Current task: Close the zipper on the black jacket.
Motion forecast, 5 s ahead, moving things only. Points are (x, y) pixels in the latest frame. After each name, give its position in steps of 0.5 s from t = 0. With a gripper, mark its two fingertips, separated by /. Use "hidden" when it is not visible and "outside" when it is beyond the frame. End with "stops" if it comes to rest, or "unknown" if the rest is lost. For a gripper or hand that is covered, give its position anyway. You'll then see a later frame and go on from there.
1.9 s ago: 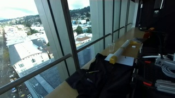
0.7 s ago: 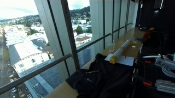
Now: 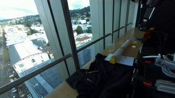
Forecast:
gripper: (145, 24)/(144, 25) (137, 27)/(134, 28) (129, 34)/(126, 36) (126, 45)/(123, 48) (121, 51)/(118, 54) (115, 55)/(113, 59) (114, 60)/(112, 64) (113, 62)/(112, 67) (113, 64)/(111, 68) (112, 65)/(110, 70) (111, 66)/(110, 69)

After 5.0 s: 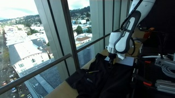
black jacket zipper pull: (111, 70) (111, 70) (111, 70) (110, 71) (110, 73) (109, 75) (107, 77) (106, 78) (104, 80) (102, 82) (101, 84)
gripper: (111, 66)/(110, 69) (111, 67)/(111, 67) (111, 67)/(111, 67) (110, 69)/(110, 70) (109, 72)/(109, 73) (108, 74)/(108, 75) (107, 76)/(107, 77) (105, 77)/(105, 78) (104, 79)/(104, 80) (102, 80)/(102, 81) (101, 83)/(101, 84)

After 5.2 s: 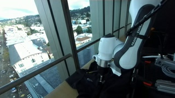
black jacket zipper pull: (101, 85) (98, 89) hidden hidden hidden hidden hidden hidden hidden hidden hidden
gripper: (100, 84)/(100, 85) (98, 87)/(97, 87) (95, 91)/(95, 92) (92, 97)/outside outside outside outside outside outside outside outside

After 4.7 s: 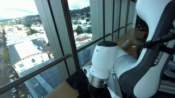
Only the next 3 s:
gripper: outside (95, 96)/(94, 97) (96, 91)/(96, 94) (99, 84)/(97, 93) (107, 66)/(104, 74) (116, 47)/(113, 51) (121, 34)/(118, 36)

